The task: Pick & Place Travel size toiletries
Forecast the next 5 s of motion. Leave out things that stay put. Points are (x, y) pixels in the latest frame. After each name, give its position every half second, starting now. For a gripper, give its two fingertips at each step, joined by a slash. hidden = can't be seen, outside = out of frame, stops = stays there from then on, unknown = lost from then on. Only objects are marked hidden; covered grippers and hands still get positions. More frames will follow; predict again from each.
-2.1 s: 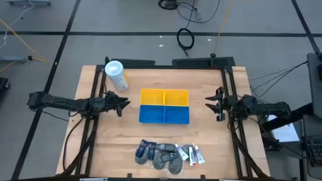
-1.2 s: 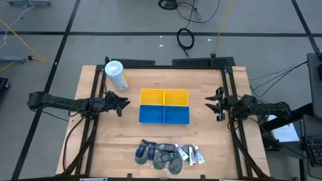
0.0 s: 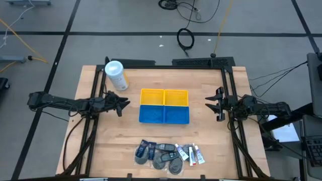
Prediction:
white and red toothpaste tube: (192, 156) (192, 156) (192, 156) (192, 156) (192, 156) (192, 156) (192, 156) (192, 156) (193, 158) (196, 158) (199, 156)
white and blue toothpaste tube: (182, 152) (182, 152) (182, 152) (182, 152) (182, 152) (182, 152) (182, 152) (182, 152) (182, 153) (183, 155) (184, 159)
robot's right gripper: (203, 106)/(203, 101) (204, 105)/(204, 100) (204, 126)/(201, 122) (202, 138)/(200, 134) (196, 149)/(195, 145) (192, 157)/(191, 152) (192, 151)/(193, 146) (192, 150)/(193, 146) (189, 154)/(190, 150) (191, 154)/(192, 150) (192, 151)/(193, 150)

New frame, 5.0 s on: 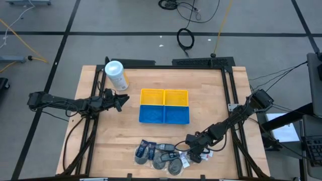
white and red toothpaste tube: (199, 156) (200, 146) (191, 130) (185, 112) (182, 101) hidden (175, 98) stops
white and blue toothpaste tube: (204, 151) (209, 146) stops
robot's left gripper: (129, 95)/(130, 97) (129, 95)/(130, 97) (129, 95)/(130, 97) (129, 95)/(130, 97) (132, 100)/(134, 102) (139, 106)/(139, 109) (154, 118)/(155, 123) (158, 133)/(158, 138) (146, 144)/(147, 148) (139, 151)/(142, 154) (138, 152)/(141, 154)
robot's right gripper: (192, 151)/(193, 150) (190, 144)/(190, 143) (181, 130)/(181, 128) (175, 107)/(175, 106) (173, 90)/(173, 89) (171, 91)/(171, 90) (170, 93)/(171, 90) (168, 104)/(168, 99) (168, 119)/(167, 114) stops

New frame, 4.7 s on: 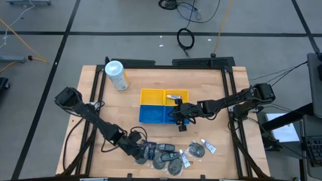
dark navy tube: (142, 148) (141, 148) (141, 148) (140, 148) (140, 148) (141, 148) (143, 149) (142, 146) (143, 137) (145, 123) (149, 105)
robot's left gripper: (138, 151)/(141, 154) (138, 153)/(141, 155) (140, 152)/(143, 154) (139, 152)/(143, 154) (139, 152)/(143, 155) (138, 153)/(144, 156) (137, 155)/(140, 156) (139, 155)/(141, 156) (143, 145)/(145, 146) (145, 128)/(147, 130) (148, 112)/(150, 113)
robot's right gripper: (168, 120)/(168, 114) (168, 120)/(168, 114) (168, 120)/(168, 114) (168, 120)/(168, 114) (169, 120)/(168, 114) (169, 120)/(168, 114) (169, 118)/(169, 112) (169, 118)/(169, 112) (168, 118)/(168, 112) (168, 119)/(167, 114) (169, 130)/(168, 124)

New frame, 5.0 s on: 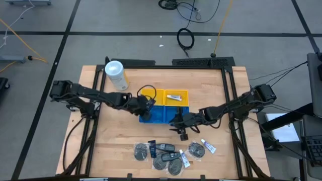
dark navy tube: (149, 105) (149, 93) (151, 90) (153, 93) (154, 95) stops
robot's left gripper: (148, 112)/(150, 113) (147, 98)/(149, 100) (148, 94)/(151, 98) (149, 95)/(153, 98) (151, 120)/(152, 124) (153, 140)/(152, 144) (158, 148)/(156, 152) (158, 152)/(156, 155) (156, 154)/(154, 156) (156, 155)/(154, 158) (157, 155)/(152, 160)

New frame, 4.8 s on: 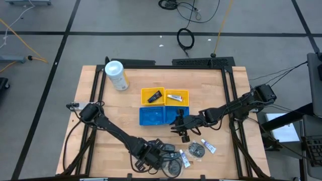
robot's left gripper: (157, 155)/(154, 159) (158, 155)/(151, 159) (156, 151)/(150, 153) (159, 151)/(153, 155) (158, 152)/(154, 154) (158, 152)/(155, 154) (160, 147)/(158, 150) (157, 130)/(156, 135) (158, 112)/(158, 116) (159, 101)/(159, 104) (156, 93)/(157, 97)

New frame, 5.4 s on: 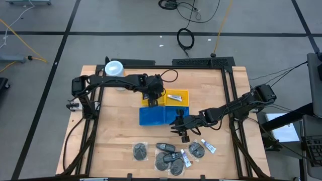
robot's left gripper: (157, 92)/(158, 96) (157, 90)/(158, 96) (158, 104)/(159, 109) (161, 114)/(162, 120) (164, 121)/(165, 127) (166, 123)/(167, 129) stops
robot's right gripper: (170, 131)/(169, 125) (170, 131)/(169, 125) (175, 131)/(175, 125) (193, 136)/(193, 130) (202, 142)/(203, 139) (202, 142)/(203, 137) (202, 142)/(203, 137) (203, 141)/(204, 138) (203, 139)/(204, 139) (206, 143)/(206, 142) (212, 148)/(209, 143)

